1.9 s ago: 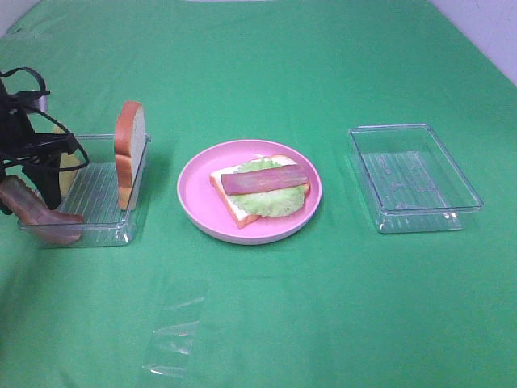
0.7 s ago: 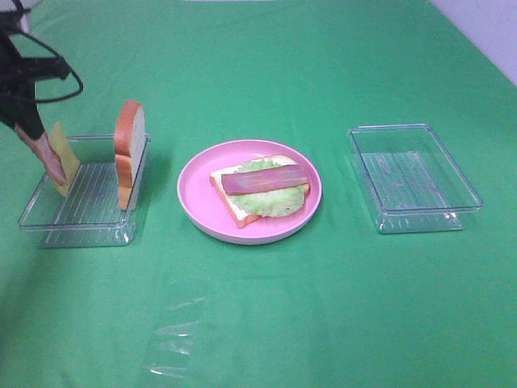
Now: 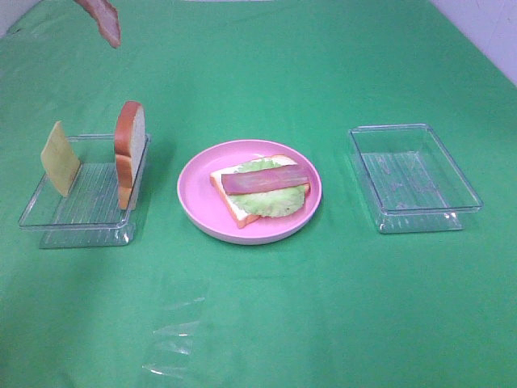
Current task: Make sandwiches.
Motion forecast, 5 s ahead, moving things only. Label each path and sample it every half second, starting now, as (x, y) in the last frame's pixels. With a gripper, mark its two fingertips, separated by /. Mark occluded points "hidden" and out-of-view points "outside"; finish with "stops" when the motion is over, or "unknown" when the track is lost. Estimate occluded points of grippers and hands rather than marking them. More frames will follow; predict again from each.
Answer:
bacon strip: (98, 12) (249, 79) (309, 166) (288, 175) (268, 184) (259, 188) stops
black robot gripper: outside (232, 61)/(243, 66) (299, 154)/(309, 158) (265, 150)/(299, 156) (231, 146)/(288, 155) (200, 110)/(268, 124) outside outside (0, 122)/(65, 118) (4, 151)/(80, 146) (20, 160)/(76, 157)

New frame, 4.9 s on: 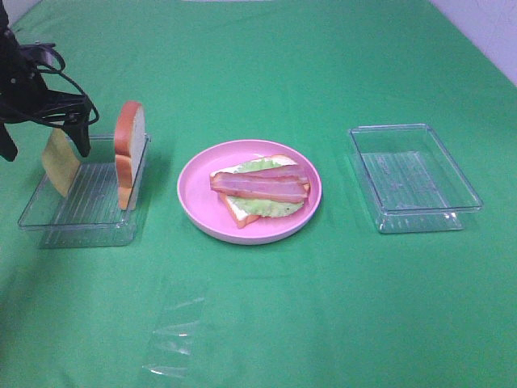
yellow cheese slice: (61, 159) (60, 159) (57, 156) (75, 75) (134, 53) (224, 119) (271, 185) (260, 190) (256, 191) stops
black robot gripper: (11, 161)/(85, 157) (42, 158)/(52, 157) (40, 152)/(49, 155) (56, 70)/(66, 74) (120, 45)/(130, 49) (211, 113)/(220, 117) (254, 182)/(263, 186) (226, 185)/(263, 186) (216, 109)/(280, 107) (131, 61)/(207, 57) (66, 53)/(146, 48)

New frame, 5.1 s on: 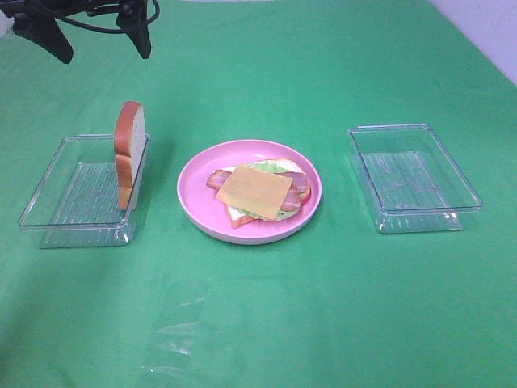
white bread slice: (129, 154) (129, 154) (127, 157) (125, 146) (123, 119) (189, 76) (230, 107) (269, 143) (261, 174) (254, 172) (246, 178)
black robot gripper: (67, 63)/(146, 58) (96, 113)/(162, 109) (107, 128)/(150, 131) (108, 121)/(141, 130) (99, 91)/(136, 101) (161, 45)/(200, 53) (203, 78)/(240, 83) (243, 117)/(279, 120) (236, 148)/(269, 153) (221, 149)/(267, 152) (195, 152)/(254, 154)

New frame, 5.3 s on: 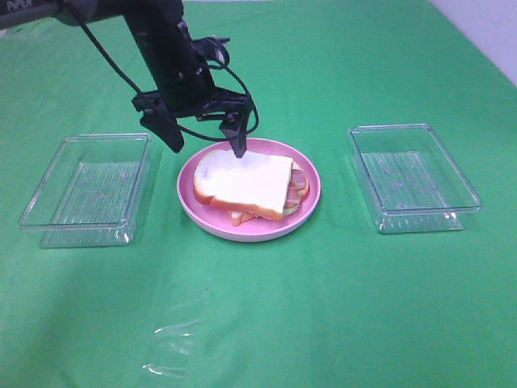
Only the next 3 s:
black robot gripper: (177, 152)/(240, 157) (102, 54)/(177, 66) (15, 9)/(103, 25) outside outside outside outside

